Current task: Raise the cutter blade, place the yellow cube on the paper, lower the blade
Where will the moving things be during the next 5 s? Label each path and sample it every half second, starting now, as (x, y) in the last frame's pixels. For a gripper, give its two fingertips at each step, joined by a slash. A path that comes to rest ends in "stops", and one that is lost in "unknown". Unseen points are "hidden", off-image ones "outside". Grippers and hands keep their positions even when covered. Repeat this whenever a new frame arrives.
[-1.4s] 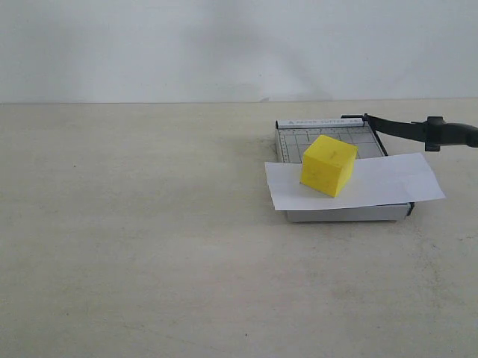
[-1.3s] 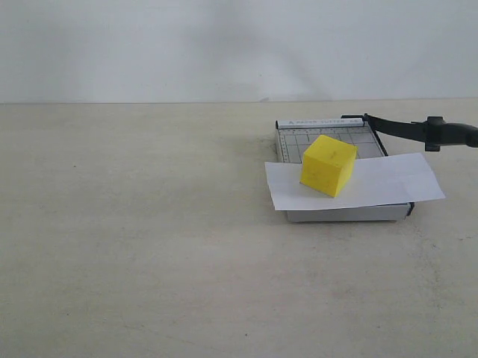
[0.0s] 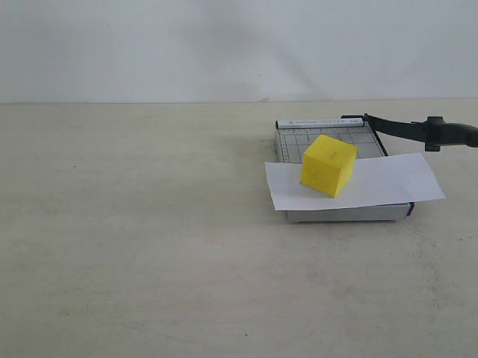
black cutter blade with handle: (429, 132) (429, 132) (429, 132) (429, 132) (429, 132) (429, 132) (429, 132) (429, 132) (429, 132) (429, 132) (422, 166)
robot's right gripper: outside outside outside outside outside outside outside (469, 108)/outside (472, 125)/outside (477, 129)/outside (458, 198)/(476, 196)

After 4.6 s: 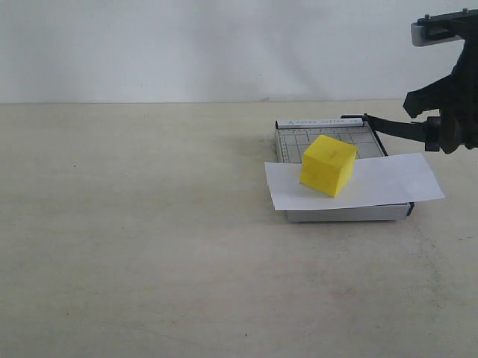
black cutter blade with handle: (429, 132) (421, 172) (419, 191) stops
robot's right gripper: (476, 130)/outside (453, 206)/(471, 205) (445, 229)/(462, 228) (443, 236)/(458, 236) (440, 264)/outside (464, 181)/outside outside outside outside outside outside

